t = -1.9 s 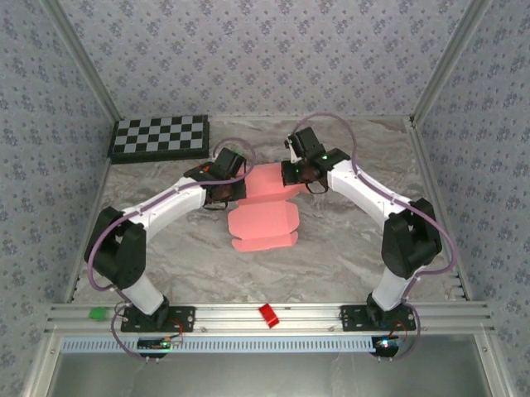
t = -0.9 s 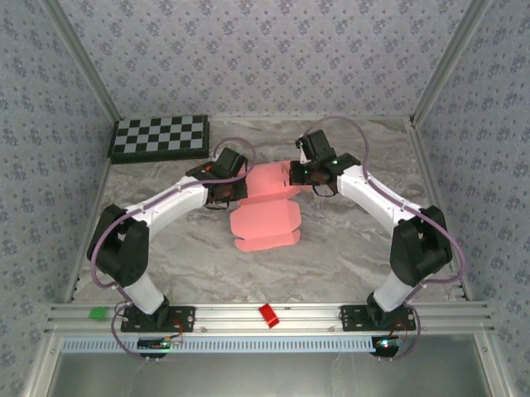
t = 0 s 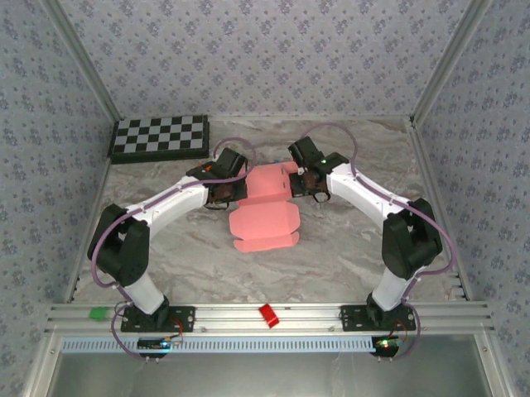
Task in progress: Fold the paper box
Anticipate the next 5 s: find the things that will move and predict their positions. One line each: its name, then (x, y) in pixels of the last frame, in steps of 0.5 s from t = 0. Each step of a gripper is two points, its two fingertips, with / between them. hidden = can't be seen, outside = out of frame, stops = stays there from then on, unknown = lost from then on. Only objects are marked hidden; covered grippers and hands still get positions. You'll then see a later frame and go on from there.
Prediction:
robot's right gripper: (302, 188)/(302, 188) (291, 186)/(291, 186) (283, 185)/(284, 185) (290, 174)/(293, 173) (320, 166)/(325, 166) (314, 175)/(320, 175) (302, 177)/(308, 176) (295, 180)/(301, 179) (289, 184)/(294, 183) (285, 186)/(292, 184) (284, 187)/(289, 185)

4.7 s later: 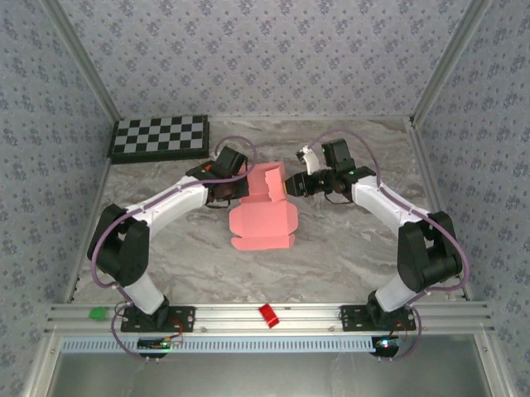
pink paper box: (263, 206) (265, 205) (266, 205) (267, 204) (269, 204) (270, 204) (271, 203) stops
robot's right gripper: (284, 187)/(291, 185) (283, 186)/(288, 184) (280, 187)/(288, 184) (284, 188)/(294, 185) (284, 190)/(294, 186) (288, 188)/(297, 184) (287, 181)/(295, 179) (290, 181)/(296, 179) stops

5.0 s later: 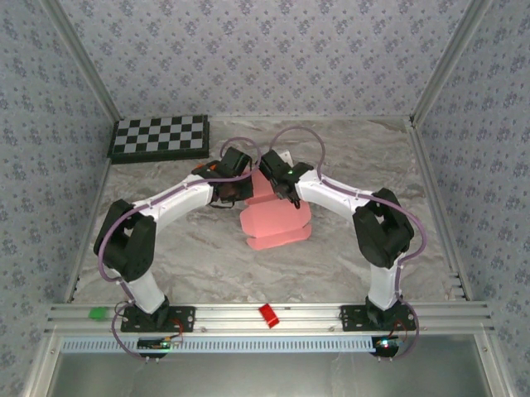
pink paper box: (274, 206) (271, 207) (272, 205) (277, 192) (277, 191) (278, 212) (279, 219) (276, 216) stops
robot's left gripper: (244, 192)/(245, 191) (242, 193)/(243, 193) (242, 193)/(243, 192) (244, 191)/(244, 190) (244, 200)/(244, 199) (245, 231)/(245, 231) (250, 239)/(250, 238) (249, 242)/(252, 235) (250, 240)/(255, 225) (245, 239)/(254, 220) (230, 235)/(243, 211)
robot's right gripper: (292, 183)/(296, 182) (283, 185)/(292, 182) (283, 182)/(301, 177) (304, 170)/(322, 170) (313, 182)/(331, 183) (317, 209)/(333, 212) (314, 219)/(330, 223) (308, 219)/(323, 222) (303, 215)/(316, 218) (305, 208)/(317, 212) (301, 209)/(310, 212)

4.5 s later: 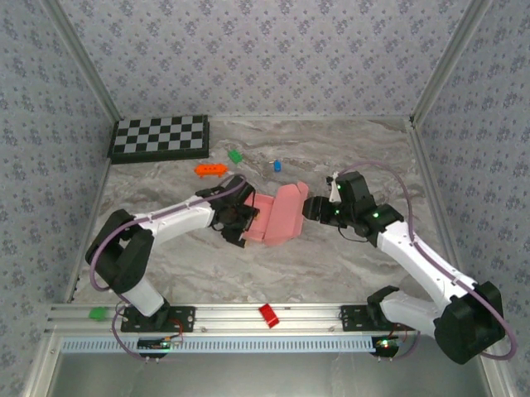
robot's left gripper: (245, 240)/(254, 220) (230, 235)/(243, 211) (215, 236)/(228, 212) (199, 236)/(213, 213) (189, 215)/(209, 201) (185, 205)/(209, 198) (201, 194)/(222, 194) (220, 186)/(230, 190) (236, 183)/(241, 187) (240, 182)/(244, 185) (244, 184)/(247, 187)
robot's right gripper: (305, 208)/(317, 212) (301, 209)/(310, 212) (303, 208)/(305, 209) (309, 197)/(309, 198) (303, 187)/(303, 187) (286, 183)/(286, 183) (279, 180)/(279, 180) (273, 178)/(273, 178) stops

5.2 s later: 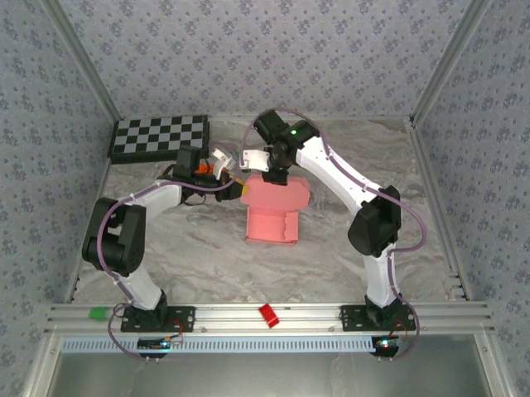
pink paper box: (274, 208) (275, 203) (271, 200) (269, 198) (269, 197) (270, 197) stops
robot's right gripper: (269, 177)/(269, 177) (268, 179)/(270, 169) (279, 160)/(289, 144) (308, 187)/(326, 183) (300, 201)/(312, 203) (294, 198)/(302, 200) (292, 199)/(299, 200) (290, 201)/(295, 201) (292, 203)/(297, 203) (295, 205)/(298, 204) (296, 204)/(298, 204)

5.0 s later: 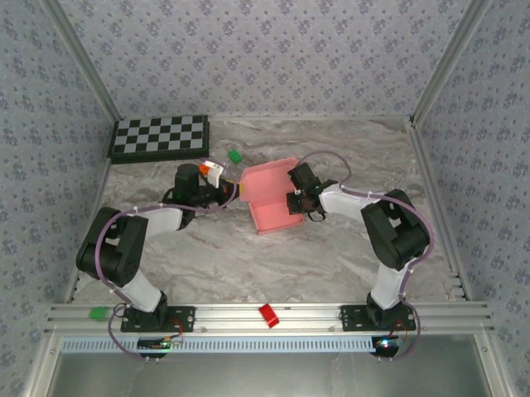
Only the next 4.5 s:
robot's left gripper: (242, 185)/(242, 185) (242, 185)/(242, 185) (242, 185)/(242, 185) (242, 185)/(242, 185) (242, 185)/(242, 185) (243, 186)/(243, 186) (242, 185)/(247, 187) (244, 183)/(250, 187) (239, 179)/(247, 184) (215, 170)/(226, 172)
robot's right gripper: (296, 204)/(298, 204) (297, 204)/(298, 204) (297, 204)/(298, 204) (297, 203)/(298, 203) (296, 204)/(299, 203) (296, 207)/(303, 206) (299, 211)/(307, 210) (305, 216)/(313, 214) (303, 210)/(314, 209) (313, 197)/(324, 198)

